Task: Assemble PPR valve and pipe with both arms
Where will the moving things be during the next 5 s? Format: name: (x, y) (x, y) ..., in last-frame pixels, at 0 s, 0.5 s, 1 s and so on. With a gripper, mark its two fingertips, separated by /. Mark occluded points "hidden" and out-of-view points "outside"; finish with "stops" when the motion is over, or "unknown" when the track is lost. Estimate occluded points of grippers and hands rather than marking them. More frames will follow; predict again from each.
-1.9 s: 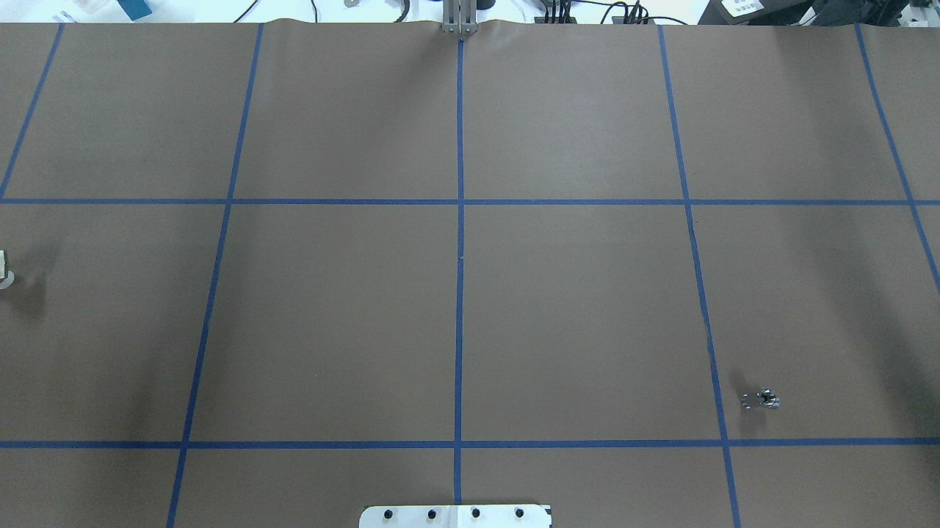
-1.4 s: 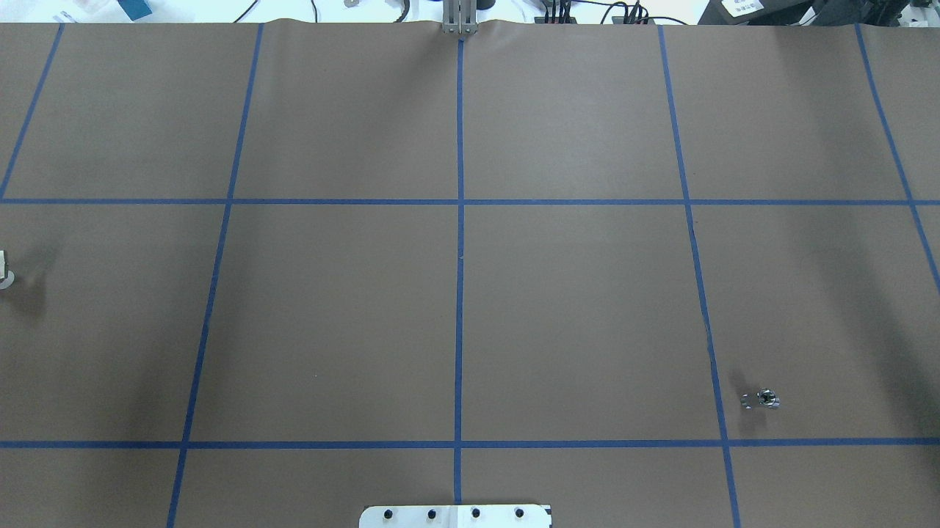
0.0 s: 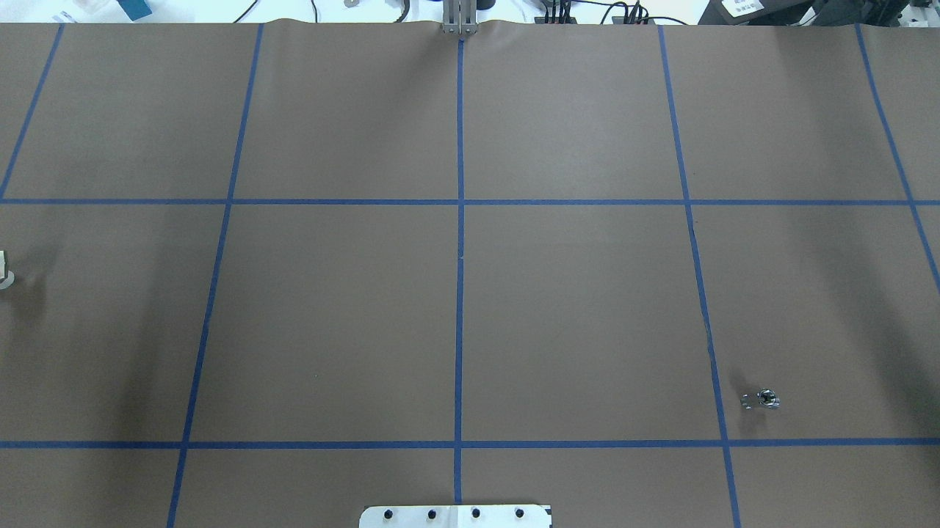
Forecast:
white PPR valve: (3, 273) (3, 273) (3, 273) (3, 273) (3, 273) (23, 265) (45, 257) (128, 253) (295, 253) (462, 254) (472, 251)
robot's left gripper: outside outside outside outside outside outside outside (84, 246)/(105, 243) (320, 267)/(344, 261) (452, 254)/(474, 247) (458, 246)/(480, 241)

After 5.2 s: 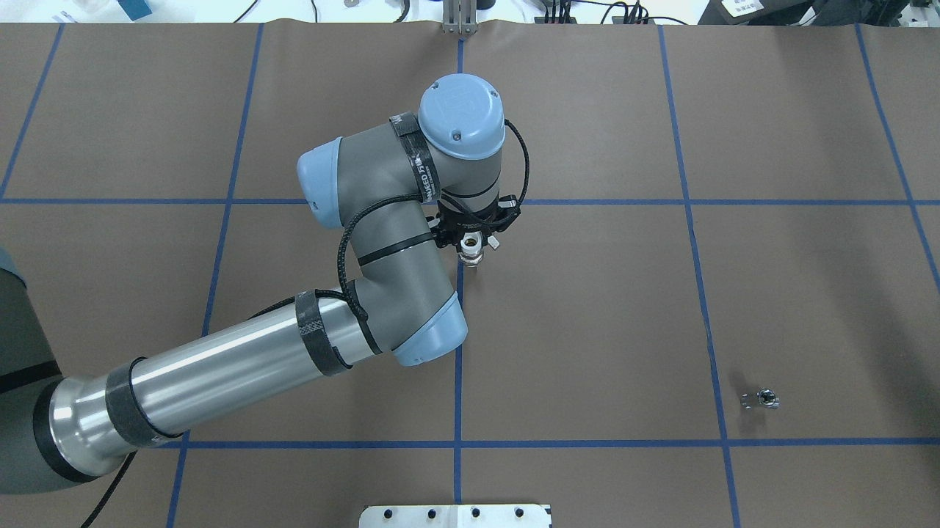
robot's left gripper: (458, 245)/(479, 240) (453, 244)/(474, 239) (448, 245)/(470, 240) (448, 247)/(470, 242) (437, 248)/(479, 239) (403, 246)/(451, 235) (286, 263)/(340, 254) (248, 262)/(303, 254) (227, 260)/(282, 251) stops
robot's right gripper: outside outside outside outside outside (909, 245)/outside (801, 288)/(851, 287) (757, 348)/(810, 347) (740, 379)/(793, 379) (737, 396)/(788, 393) (738, 401)/(785, 398)

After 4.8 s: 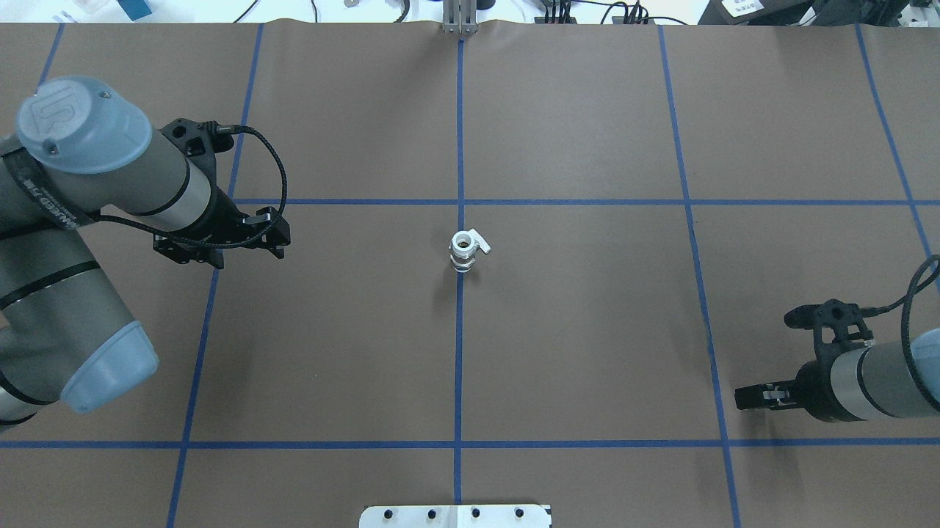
small metal pipe fitting: hidden hidden (759, 397) (721, 355) (604, 288) (521, 254) (457, 227) stops
robot's left gripper: (224, 261)/(279, 252) (224, 261)/(278, 252) (224, 260)/(278, 251) (210, 253)/(264, 247) (128, 230)/(185, 235) (71, 233)/(129, 242) stops
robot's right gripper: (737, 401)/(785, 398) (744, 401)/(775, 399) (753, 399)/(769, 399) (723, 355)/(740, 356) (583, 283)/(602, 286) (472, 239)/(490, 244) (446, 228)/(464, 233) (448, 229)/(465, 234) stops

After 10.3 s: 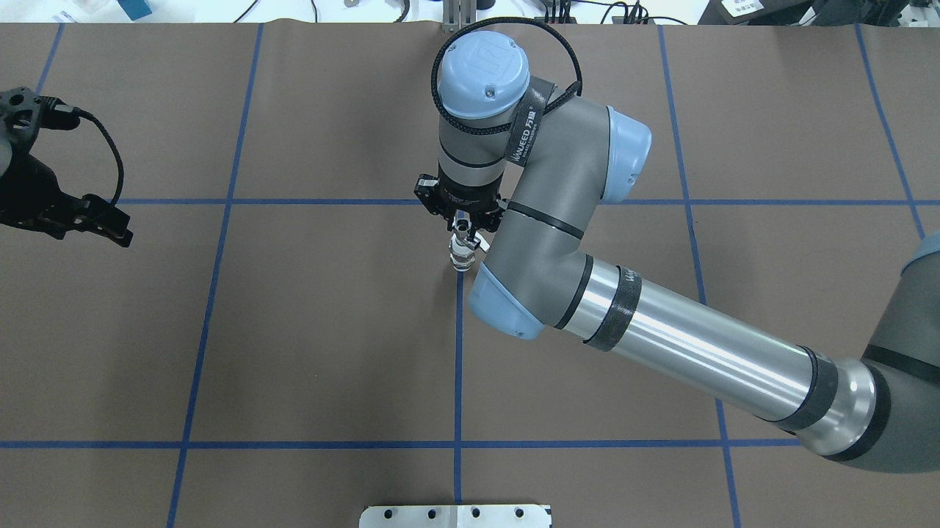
robot's left gripper: (65, 233)/(126, 241) (65, 233)/(126, 241) (60, 231)/(122, 238) (2, 229)/(64, 239) outside outside outside outside stops
robot's right gripper: (452, 228)/(471, 234) (440, 225)/(481, 237) (457, 225)/(513, 242) (588, 224)/(649, 238) (789, 225)/(851, 225) (932, 238)/outside outside outside outside stops

